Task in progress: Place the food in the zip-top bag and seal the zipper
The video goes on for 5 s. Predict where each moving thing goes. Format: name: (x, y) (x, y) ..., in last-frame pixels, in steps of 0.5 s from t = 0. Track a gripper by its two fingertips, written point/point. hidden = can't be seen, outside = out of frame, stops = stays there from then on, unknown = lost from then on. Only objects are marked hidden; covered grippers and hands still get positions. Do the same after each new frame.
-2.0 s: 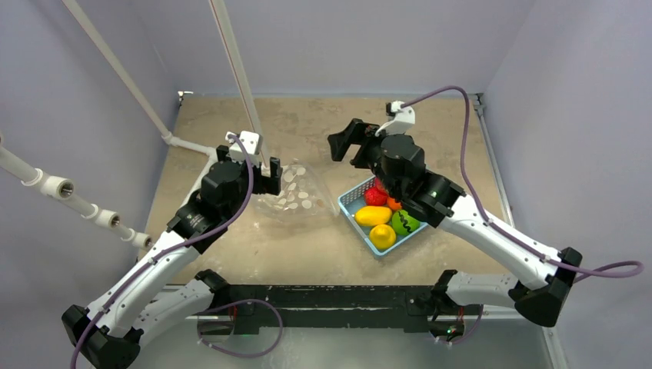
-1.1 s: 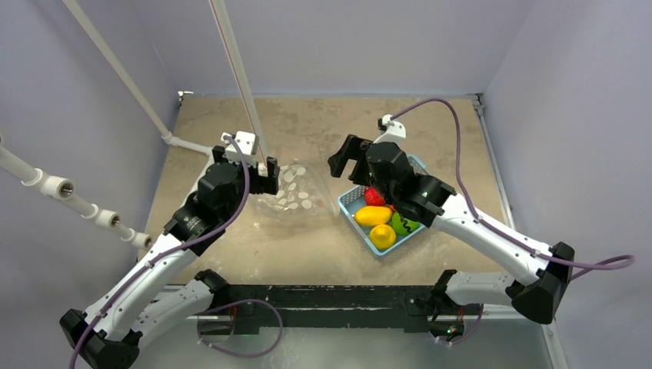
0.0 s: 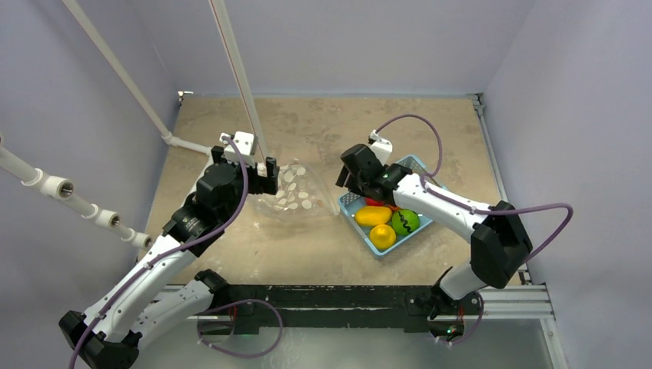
light blue plastic basket: (396, 205) (396, 205) (395, 199) (388, 174) (383, 179) stops
small green toy watermelon: (405, 222) (405, 222) (404, 216) (405, 174) (401, 179) (401, 179) hidden (401, 179) stops
small red fruit: (376, 197) (376, 197) (374, 195) hidden hidden (364, 192) stops
oblong yellow mango: (373, 215) (373, 215) (372, 212) (382, 194) hidden (383, 201) stops
round yellow lemon: (382, 236) (382, 236) (383, 232) (403, 198) hidden hidden (404, 204) stops
round orange: (398, 201) (398, 201) (397, 195) (387, 158) (380, 166) stops
robot's left gripper: (244, 159)/(277, 166) (244, 159)/(277, 166) (244, 159)/(277, 166) (245, 160)/(278, 167) (247, 162)/(279, 169) (242, 171)/(274, 175) (236, 185)/(268, 184) stops
robot's right gripper: (342, 180)/(360, 187) (346, 180)/(362, 186) (351, 186)/(354, 187) (353, 184)/(353, 184) (351, 196)/(353, 197) (337, 178)/(353, 178) (307, 167)/(333, 165) (298, 172)/(322, 168) (297, 173)/(319, 169) (301, 177)/(308, 176) (306, 172)/(306, 172)

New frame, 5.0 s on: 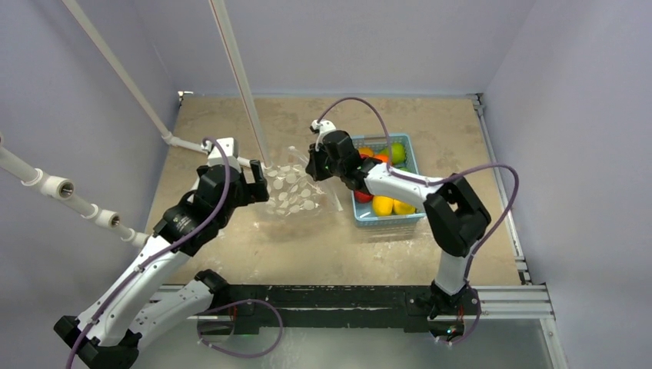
clear zip-top bag with white dots: (296, 188) (298, 184) (297, 191) (292, 200) (285, 202) (286, 196) (296, 198) (305, 202) (309, 203) (311, 202) (315, 192)
robot's left gripper: (233, 183)/(264, 180) (245, 168)/(277, 160) (261, 170)/(289, 160) (281, 174)/(292, 169) (287, 173)/(287, 173) (288, 175)/(288, 175) (291, 177)/(291, 177) (296, 182)/(296, 182) (299, 183)/(299, 183) (299, 182)/(299, 182) (285, 178)/(300, 183)
robot's right gripper: (305, 170)/(305, 170) (304, 165)/(304, 165) (300, 181)/(300, 181) (297, 187)/(297, 187) (297, 188)/(299, 187) (300, 188)/(310, 182) (300, 192)/(315, 182) (308, 186)/(323, 177) (314, 192)/(325, 185) (320, 195)/(320, 195) (320, 185)/(320, 185)

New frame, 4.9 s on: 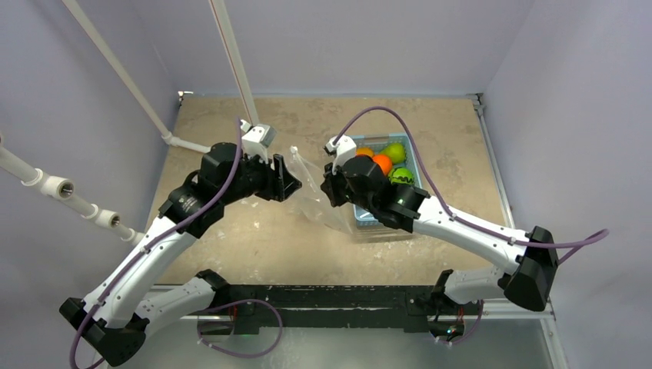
clear zip-top bag with white dots: (316, 194) (308, 178) (302, 170) (302, 169) (302, 172) (301, 173) (297, 174) (289, 175) (283, 176) (279, 180) (282, 190)
robot's left gripper: (287, 179)/(300, 183) (278, 175)/(300, 177) (277, 179)/(300, 173) (279, 175)/(303, 169) (277, 171)/(302, 164) (285, 176)/(302, 171) (289, 177)/(289, 177) (274, 181)/(274, 181) (258, 181)/(258, 181) (258, 184)/(258, 184) (267, 192)/(267, 192)
robot's right gripper: (321, 186)/(321, 186) (313, 176)/(313, 176) (307, 171)/(307, 171) (305, 172)/(305, 172) (304, 174)/(304, 174) (304, 174)/(304, 174) (306, 173)/(306, 173) (307, 176)/(307, 176) (318, 187)/(318, 187) (305, 191)/(305, 191) (302, 195)/(302, 195)

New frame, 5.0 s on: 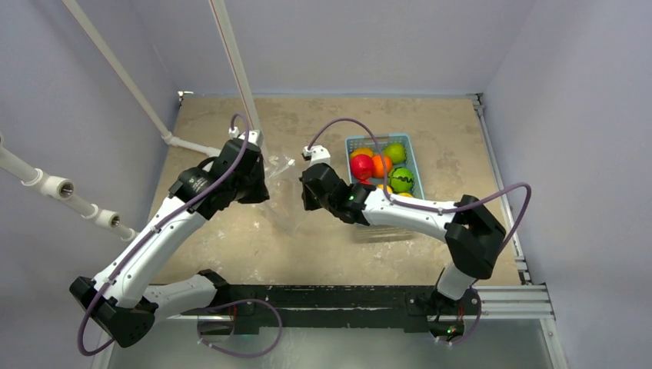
clear zip-top bag with white dots: (282, 191) (278, 207) (274, 207) (270, 206) (270, 201) stops
large red apple: (362, 167) (362, 167) (362, 167) (362, 167) hidden (362, 167) (362, 167) (362, 167) (362, 167) (364, 159) (350, 155)
robot's right gripper: (302, 196)/(302, 196) (296, 211)/(296, 211) (297, 205)/(297, 205) (291, 189)/(299, 186) (312, 161)/(332, 158) (343, 147)/(372, 150) (351, 155)/(378, 159) (350, 158)/(374, 161) (354, 163)/(372, 165) (357, 153)/(375, 156) (351, 146)/(370, 146)

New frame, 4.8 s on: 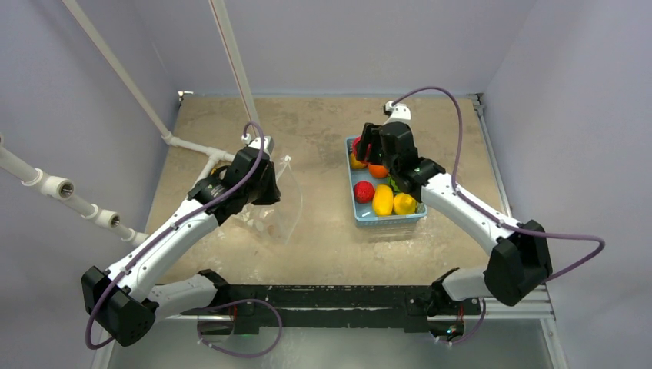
large red apple: (363, 148) (325, 171) (302, 191) (291, 198) (269, 209) (263, 210) (263, 210) (263, 210) (267, 208) stops
robot's right gripper: (357, 145)/(376, 147) (319, 170)/(336, 163) (296, 196)/(312, 185) (284, 202)/(300, 192) (277, 199)/(299, 187) (291, 181)/(317, 174) (340, 160)/(368, 162) (373, 158)/(401, 166) (385, 160)/(412, 169) (386, 171)/(411, 178) (390, 176)/(411, 181)

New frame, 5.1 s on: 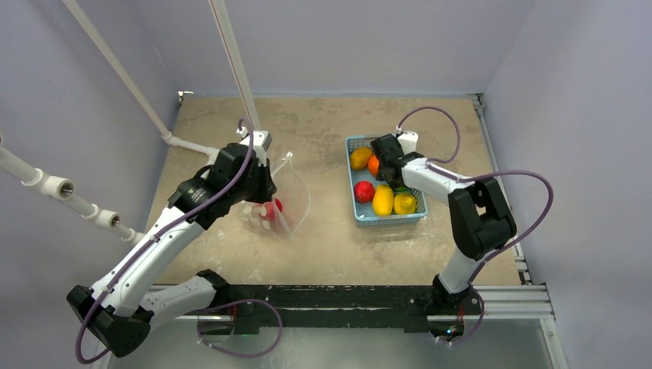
small green toy watermelon: (400, 179) hidden (366, 153) (312, 164) (293, 185) (291, 199) (275, 213) stops
robot's right gripper: (390, 176)/(411, 181) (385, 155)/(408, 161) (353, 151)/(375, 150) (305, 173)/(323, 161) (287, 195)/(303, 180) (280, 210)/(296, 196) (278, 208)/(298, 191) (295, 185)/(321, 172) (335, 169)/(359, 166) (356, 173)/(376, 176) (357, 184)/(375, 187)

